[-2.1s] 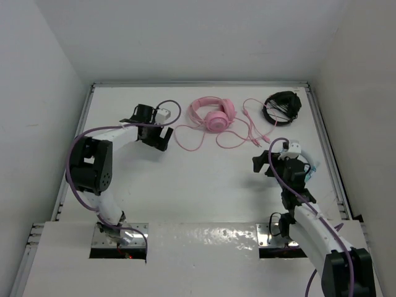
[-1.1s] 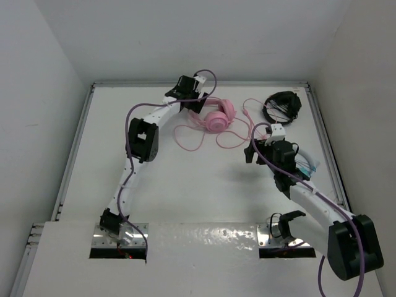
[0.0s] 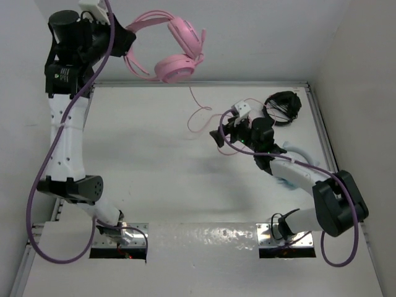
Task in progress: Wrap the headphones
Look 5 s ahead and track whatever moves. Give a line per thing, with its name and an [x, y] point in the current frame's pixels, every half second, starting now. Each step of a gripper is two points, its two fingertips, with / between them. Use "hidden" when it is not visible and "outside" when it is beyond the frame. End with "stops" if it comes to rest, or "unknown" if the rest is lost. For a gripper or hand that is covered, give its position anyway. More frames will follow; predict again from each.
pink headphones with cable: [166, 48] [174, 73] [177, 79] [175, 87] [170, 108] [179, 126] [182, 112] [172, 112] [159, 91] [148, 70] [148, 61]
robot's left gripper: [133, 36]/[134, 36] [146, 57]/[147, 57] [150, 65]/[151, 65] [148, 76]/[149, 75] [145, 103]/[145, 103] [154, 112]/[155, 112] [155, 106]/[156, 107] [146, 98]/[147, 99] [134, 73]/[135, 73] [119, 51]/[120, 51] [116, 41]/[117, 41]
robot's right gripper: [212, 130]/[228, 119] [189, 133]/[203, 119] [199, 119]/[199, 119] [168, 132]/[168, 132] [155, 143]/[155, 143] [198, 137]/[198, 137] [214, 115]/[214, 115] [202, 139]/[202, 139] [186, 164]/[194, 147] [204, 177]/[214, 161] [196, 173]/[207, 158]

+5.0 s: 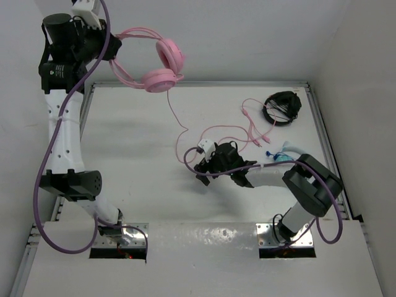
pink headphones with cable: [148, 61] [148, 59] [149, 54] [159, 78] [170, 133] [171, 145] [173, 134] [177, 118] [176, 85] [163, 66] [155, 59]
robot's left gripper: [116, 41]/[118, 41] [115, 39]/[116, 39] [112, 30]/[113, 30] [132, 60]/[133, 60] [159, 117]/[160, 118] [160, 123]/[160, 123] [160, 109]/[161, 109] [165, 92]/[166, 93] [158, 56]/[159, 56] [137, 39]/[138, 40] [127, 33]/[128, 33]
robot's right gripper: [197, 175]/[209, 160] [174, 158]/[184, 143] [172, 154]/[172, 153] [150, 167]/[150, 167] [158, 135]/[158, 135] [223, 104]/[223, 104] [237, 110]/[237, 110] [201, 109]/[207, 105] [188, 127]/[202, 118] [200, 136]/[215, 128] [214, 138]/[214, 138]

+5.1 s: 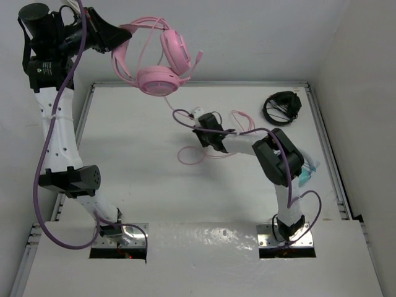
pink headphones with cable: [153, 58] [150, 79] [154, 124] [160, 132] [173, 129] [174, 103] [165, 80] [162, 70] [161, 66] [160, 65] [162, 82]
robot's left gripper: [126, 33]/[127, 33] [118, 65]/[119, 64] [140, 107]/[141, 108] [145, 111]/[146, 112] [158, 107]/[158, 108] [155, 74]/[156, 75] [138, 49]/[139, 49] [136, 42]/[137, 42] [135, 38]/[136, 38] [131, 35]/[131, 35] [138, 66]/[139, 66]
robot's right gripper: [202, 138]/[202, 138] [158, 171]/[158, 171] [179, 132]/[179, 132] [227, 87]/[227, 87] [236, 100]/[236, 100] [202, 111]/[215, 107] [203, 139]/[217, 133] [208, 154]/[220, 139] [192, 157]/[201, 147] [186, 155]/[186, 155] [135, 184]/[135, 184]

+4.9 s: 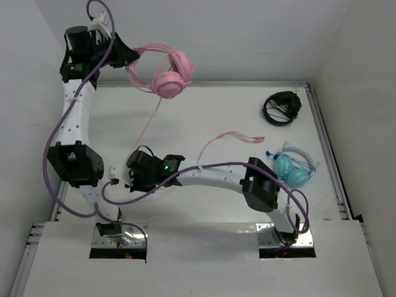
pink headphones with cable: [161, 71] [162, 127] [168, 129] [175, 120] [178, 103] [172, 88] [165, 82] [156, 77] [149, 77] [151, 86] [159, 111]
robot's left gripper: [136, 55]/[137, 55] [143, 109]/[144, 109] [149, 107]/[150, 108] [161, 92]/[162, 92] [165, 72]/[166, 72] [151, 56]/[152, 56] [148, 52]/[149, 53] [134, 45]/[135, 46] [126, 46]/[126, 46] [130, 66]/[131, 66] [143, 102]/[144, 102]
robot's right gripper: [141, 185]/[141, 185] [148, 132]/[148, 132] [217, 79]/[217, 79] [222, 96]/[222, 96] [194, 129]/[209, 119] [201, 152]/[213, 141] [201, 158]/[210, 146] [206, 155]/[206, 155] [197, 163]/[197, 163] [136, 174]/[136, 174] [141, 135]/[141, 135]

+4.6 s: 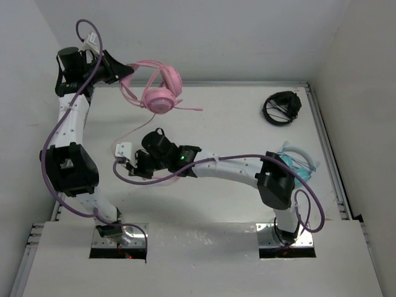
pink headphones with cable: [152, 87] [160, 114] [166, 132] [166, 127] [166, 123] [169, 122] [173, 116] [173, 109] [174, 105] [172, 95] [167, 88]
robot's left gripper: [131, 70]/[132, 70] [146, 106]/[147, 106] [150, 110]/[151, 111] [155, 94]/[156, 95] [150, 96]/[151, 97] [152, 98]/[153, 99] [159, 94]/[160, 94] [161, 73]/[162, 74] [164, 75]/[165, 76] [161, 62]/[161, 63] [147, 53]/[148, 53]
robot's right gripper: [130, 171]/[130, 171] [146, 123]/[146, 123] [209, 79]/[209, 79] [232, 83]/[232, 83] [206, 97]/[206, 97] [210, 87]/[210, 87] [225, 86]/[225, 86] [187, 110]/[193, 105] [187, 130]/[199, 120] [186, 133]/[197, 127] [188, 141]/[198, 137]

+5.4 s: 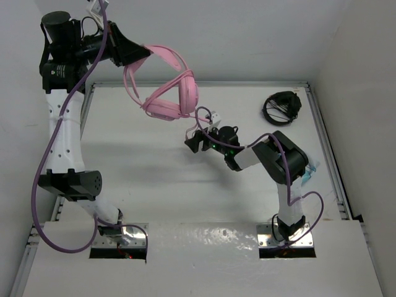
pink headphones with cable: [162, 84] [162, 84] [159, 88] [156, 86] [158, 98] [160, 120] [163, 127] [157, 126] [157, 124] [160, 124] [164, 123]
robot's left gripper: [147, 51]/[148, 51] [146, 51]/[147, 51] [147, 57]/[147, 57] [142, 54]/[143, 54] [144, 71]/[144, 71] [149, 99]/[150, 100] [148, 103]/[149, 103] [146, 101]/[146, 102] [145, 100]/[146, 101] [142, 99]/[143, 99] [144, 102]/[145, 103]
robot's right gripper: [187, 140]/[197, 134] [185, 138]/[185, 138] [172, 166]/[172, 166] [169, 156]/[169, 156] [127, 143]/[127, 143] [132, 143]/[132, 143] [175, 108]/[175, 108] [171, 131]/[171, 131] [156, 136]/[156, 136] [158, 143]/[158, 143] [186, 110]/[186, 110]

